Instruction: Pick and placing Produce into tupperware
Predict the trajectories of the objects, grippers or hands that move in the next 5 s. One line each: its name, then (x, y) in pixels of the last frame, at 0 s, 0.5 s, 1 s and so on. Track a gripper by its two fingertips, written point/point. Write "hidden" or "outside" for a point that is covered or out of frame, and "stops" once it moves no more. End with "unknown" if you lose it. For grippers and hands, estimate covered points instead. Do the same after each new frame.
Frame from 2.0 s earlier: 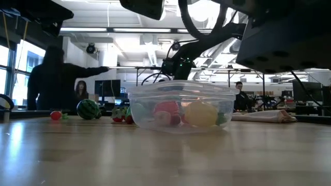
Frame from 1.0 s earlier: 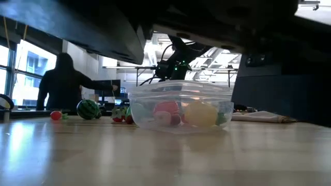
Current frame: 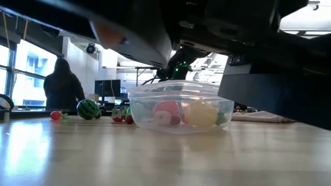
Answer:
robot's right gripper: (165, 122)/(169, 124) (165, 122)/(169, 123) (167, 122)/(170, 123) (167, 122)/(168, 123) (158, 107)/(159, 107) (164, 60)/(165, 60) (189, 37)/(190, 38) (193, 104)/(193, 104) (187, 118)/(187, 118) (186, 117)/(186, 117) (184, 106)/(184, 107)

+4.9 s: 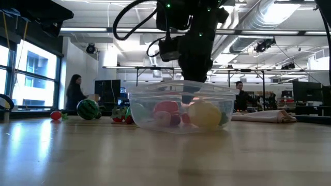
robot's left gripper: (73, 14)/(73, 14) (73, 14)/(73, 14) (73, 14)/(73, 14) (73, 14)/(73, 14) (73, 14)/(73, 14) (73, 14)/(73, 14) (71, 10)/(71, 9) (74, 12)/(74, 11) (77, 30)/(77, 29) (80, 27)/(80, 27) (89, 50)/(89, 50)
robot's right gripper: (186, 114)/(186, 115) (197, 34)/(197, 38) (246, 40)/(245, 45) (259, 41)/(255, 45) (266, 38)/(261, 41) (267, 39)/(263, 44) stops

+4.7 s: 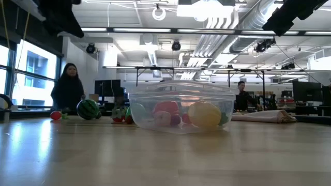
robot's left gripper: (84, 36)/(84, 36) (87, 65)/(88, 64) (86, 84)/(86, 84) (89, 87)/(90, 87) (77, 94)/(92, 91) (78, 102)/(100, 97) (74, 108)/(97, 105) (79, 108)/(101, 105) (73, 114)/(95, 113) (78, 118)/(99, 117) (80, 118)/(97, 117)

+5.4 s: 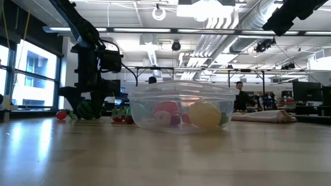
striped toy watermelon: (88, 110) (88, 110) (89, 107) (99, 100) (121, 110) (123, 110) (115, 110) (113, 110) (114, 110) (116, 110) (118, 110)
green toy lime: (137, 113) (137, 113) (137, 113) (137, 113) (139, 113) (135, 113) (131, 113) stops
dark red toy berry: (129, 119) (129, 119) (129, 119) (129, 119) (128, 119) (122, 119) (117, 119) stops
robot's left gripper: (80, 118)/(96, 117) (81, 118)/(95, 117) (81, 118)/(96, 117) (94, 99)/(108, 93) (112, 69)/(116, 65) (122, 76)/(129, 71) (121, 81)/(128, 79) (109, 81)/(111, 80) (111, 81)/(111, 80) (113, 83)/(113, 81) (118, 92)/(115, 92)

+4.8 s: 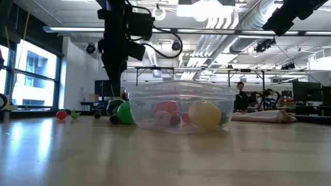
striped toy watermelon: (117, 110) (118, 110) (113, 110) (110, 110) (107, 110) (111, 110) (117, 110) stops
robot's left gripper: (116, 90)/(115, 88) (125, 95)/(121, 95) (123, 105)/(118, 107) (117, 110)/(112, 112) (111, 108)/(107, 111) (112, 109)/(108, 111) (121, 110)/(118, 113) (124, 113)/(121, 116) (121, 114)/(118, 118) stops

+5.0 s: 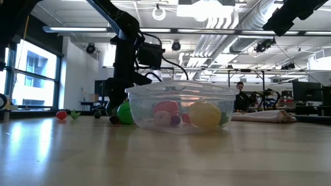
striped toy watermelon: (116, 109) (137, 67) (168, 12) (184, 25) (184, 67) (176, 94) (174, 100) stops
robot's left gripper: (119, 114)/(117, 117) (133, 80)/(135, 78) (179, 10)/outside (193, 35)/(194, 19) (190, 83)/(190, 75) (189, 91)/(188, 84) (183, 67)/(182, 59) (155, 47)/(161, 44) (156, 37)/(159, 29) (115, 46)/(118, 41) (83, 43)/(92, 40)

